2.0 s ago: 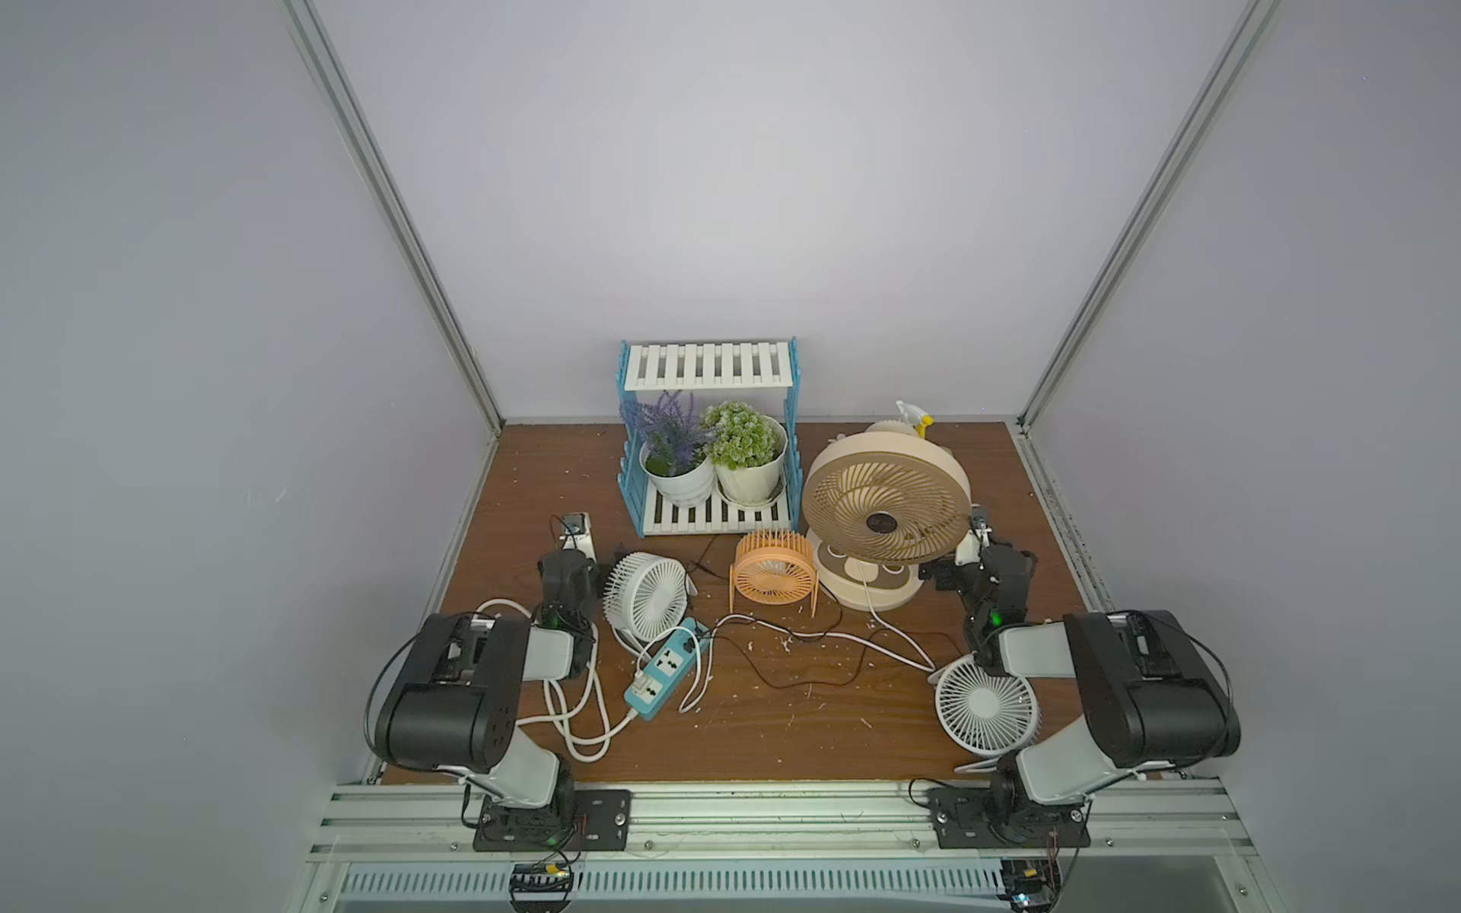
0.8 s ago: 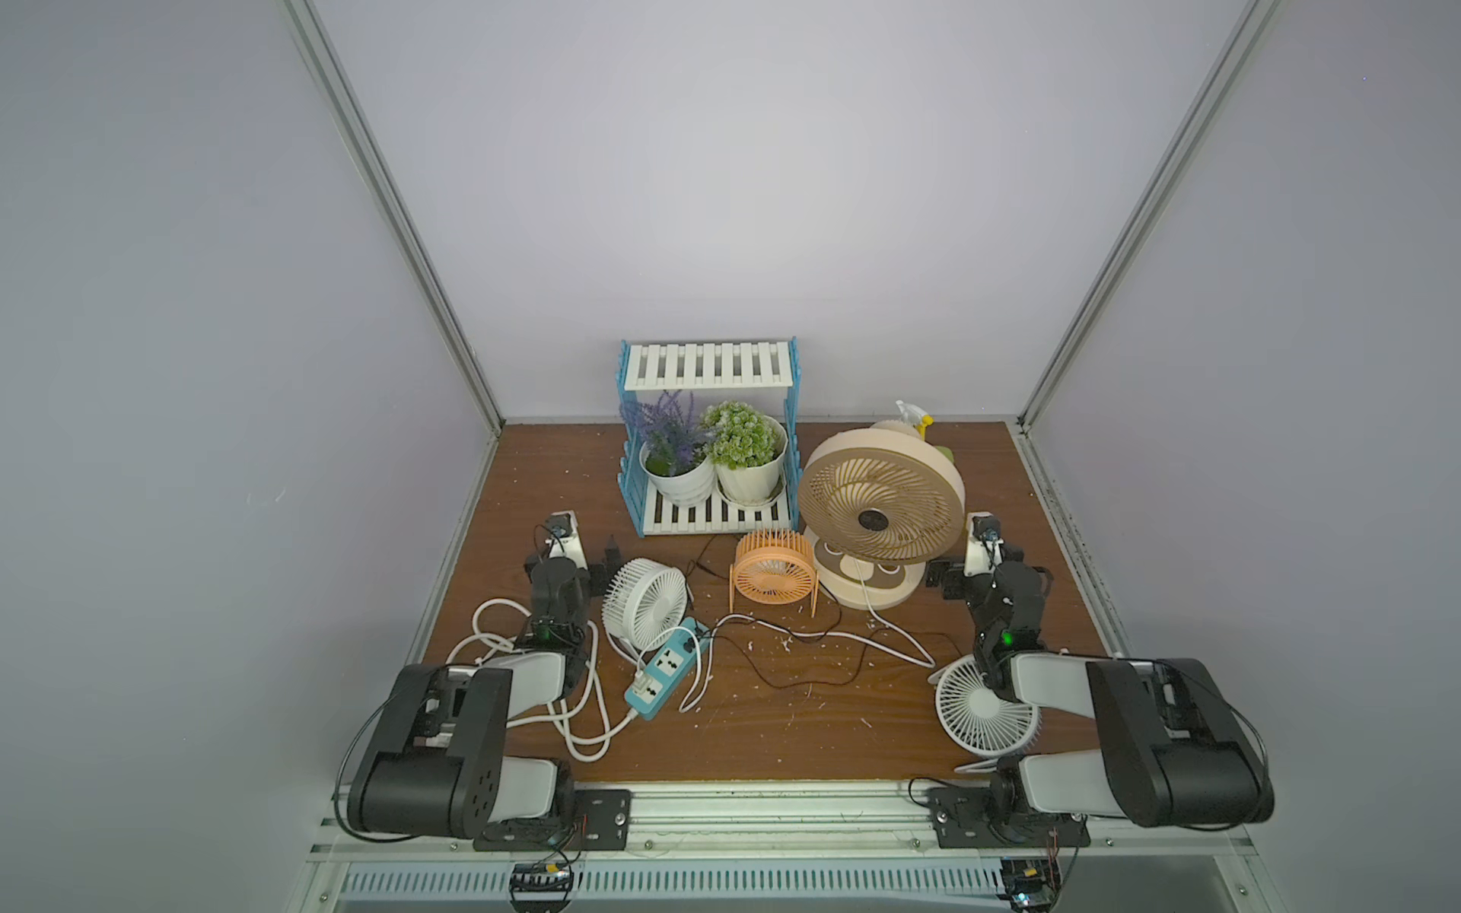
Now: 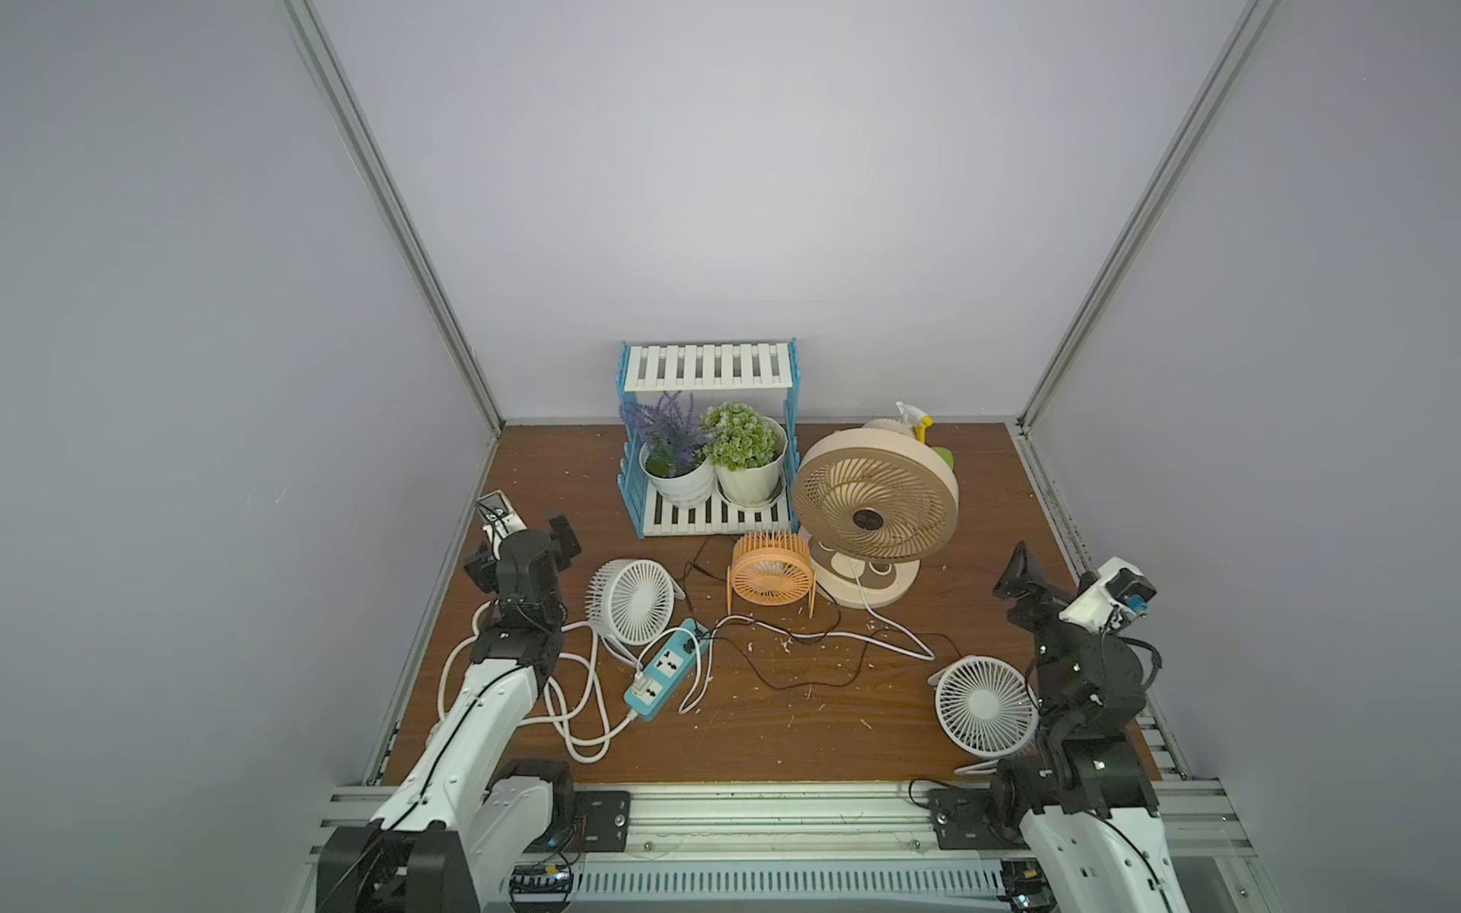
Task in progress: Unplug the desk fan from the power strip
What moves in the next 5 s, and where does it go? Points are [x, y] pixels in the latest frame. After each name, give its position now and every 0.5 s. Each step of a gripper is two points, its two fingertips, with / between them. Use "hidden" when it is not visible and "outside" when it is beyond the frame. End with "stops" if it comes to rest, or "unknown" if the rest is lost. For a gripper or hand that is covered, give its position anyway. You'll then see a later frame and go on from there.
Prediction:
small white desk fan: [632, 605] [632, 605] [632, 605] [632, 605] [632, 605] [632, 605] [632, 605] [636, 602] [630, 593] [590, 565] [585, 536]
left gripper: [472, 550]/[562, 516] [516, 507]/[573, 495] [562, 537]/[591, 521] [599, 577]/[601, 550] [628, 589]/[616, 550] [637, 593]/[633, 556] [644, 583]/[638, 546] [646, 577]/[637, 545] [635, 571]/[625, 545] [589, 549]/[574, 520] [576, 520]/[558, 495]
right gripper: [1018, 543]/[1096, 571] [1025, 486]/[1103, 507] [918, 453]/[982, 445] [746, 542]/[794, 526] [701, 603]/[744, 577] [696, 598]/[739, 573] [695, 600]/[738, 575] stops

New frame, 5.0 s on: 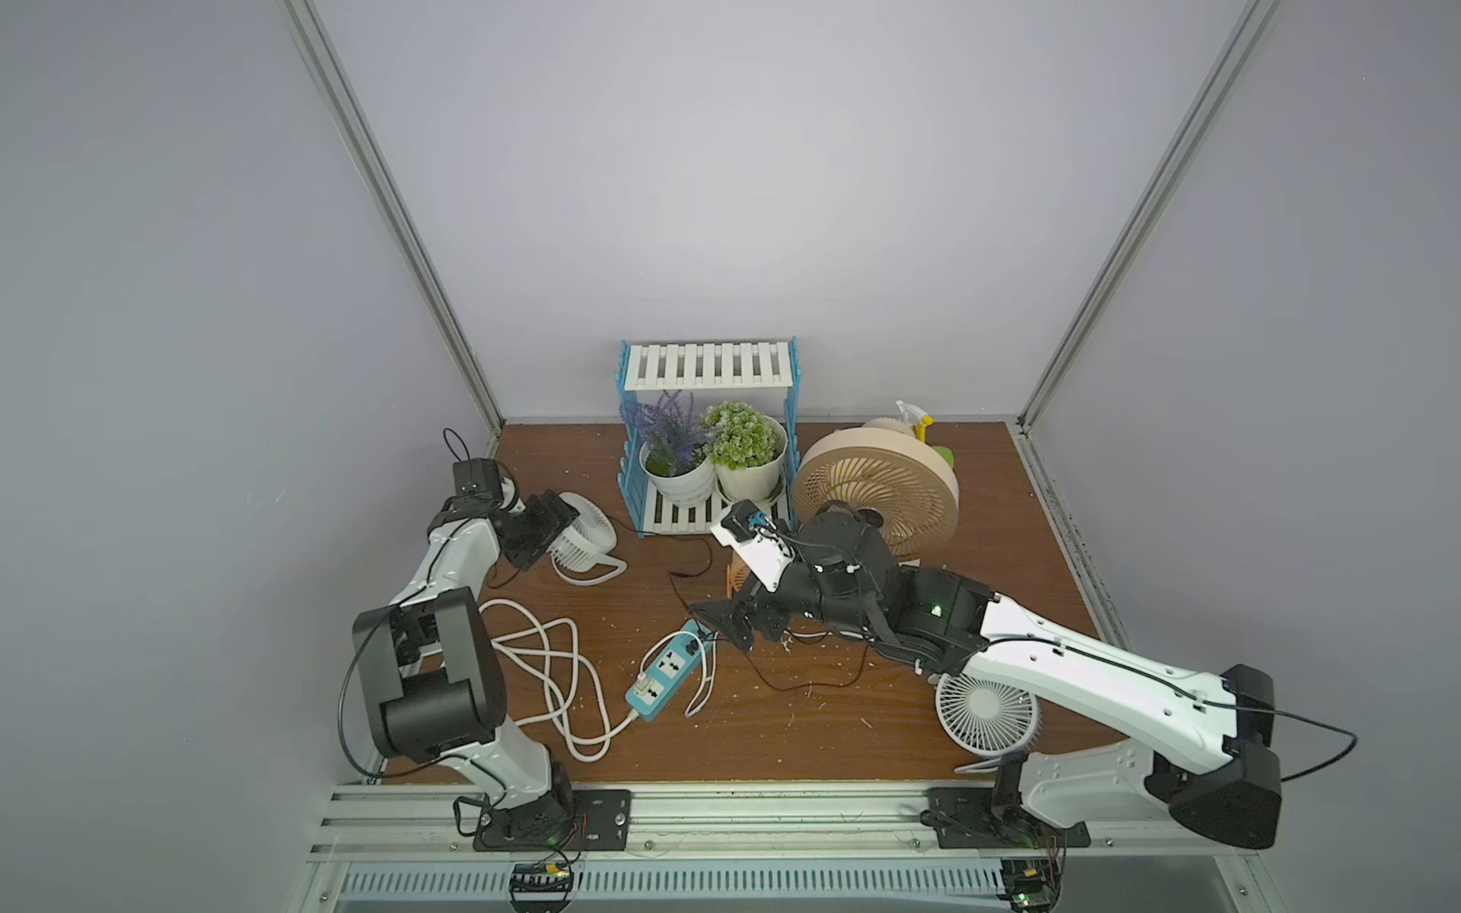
left gripper: [575, 518]/[557, 493] [578, 536]/[557, 506] [588, 596]/[564, 566] [590, 648]/[576, 622] [585, 682]/[591, 652] [586, 697]/[596, 662] [601, 732]/[612, 688] [603, 742]/[619, 691] [608, 738]/[625, 686] [613, 734]/[629, 685] [622, 725]/[634, 685]
right gripper: [687, 607]/[730, 582] [673, 637]/[712, 613] [646, 700]/[678, 674] [629, 706]/[660, 681] [632, 690]/[664, 669] stops

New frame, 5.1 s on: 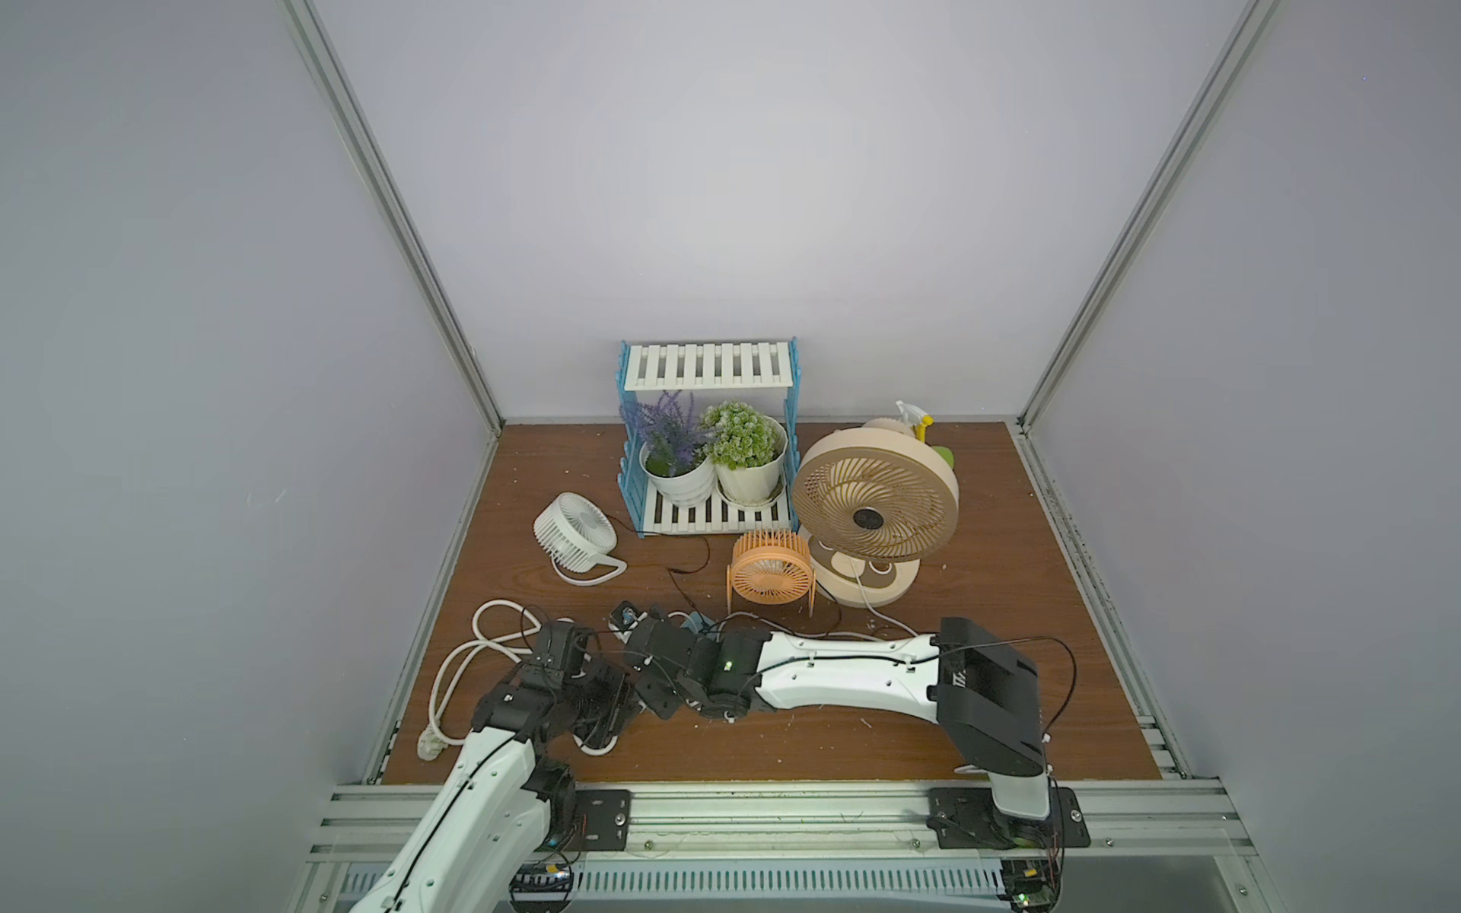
left gripper: [623, 724]/[635, 685] [632, 714]/[635, 682] [637, 712]/[637, 682] [636, 711]/[637, 682] [635, 710]/[637, 682] [635, 710]/[637, 682] [631, 711]/[635, 680] [630, 645]/[623, 610] [651, 615]/[636, 581] [673, 643]/[661, 609] [678, 663]/[669, 629]
right gripper: [642, 687]/[660, 673] [646, 687]/[664, 673] [646, 685]/[664, 671] [681, 696]/[699, 682] [733, 717]/[751, 703] [766, 729]/[785, 715] [743, 729]/[771, 716] [734, 657]/[766, 646] [713, 614]/[739, 604] [689, 614]/[714, 606] [681, 617]/[706, 614]

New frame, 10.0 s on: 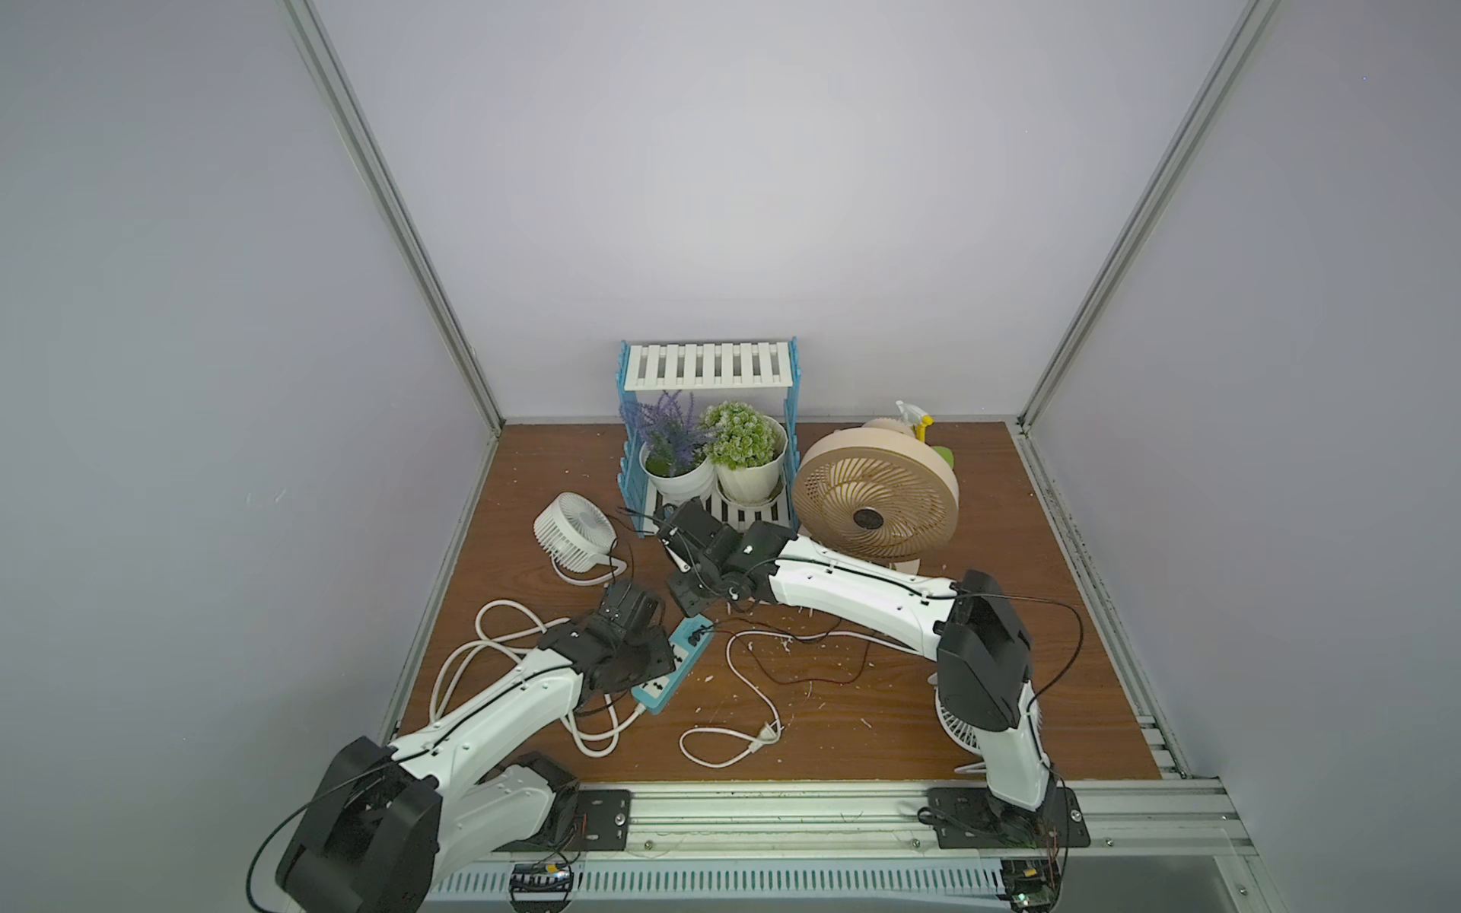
left gripper: [673, 666]/[664, 641] [673, 666]/[664, 641] [662, 659]/[652, 632] [651, 652]/[639, 623] [657, 654]/[647, 625] [669, 657]/[660, 630] stops
right gripper: [680, 607]/[694, 605] [660, 596]/[673, 593] [671, 592]/[690, 596] [683, 587]/[707, 598] [689, 602]/[714, 615] [694, 621]/[719, 637] stops

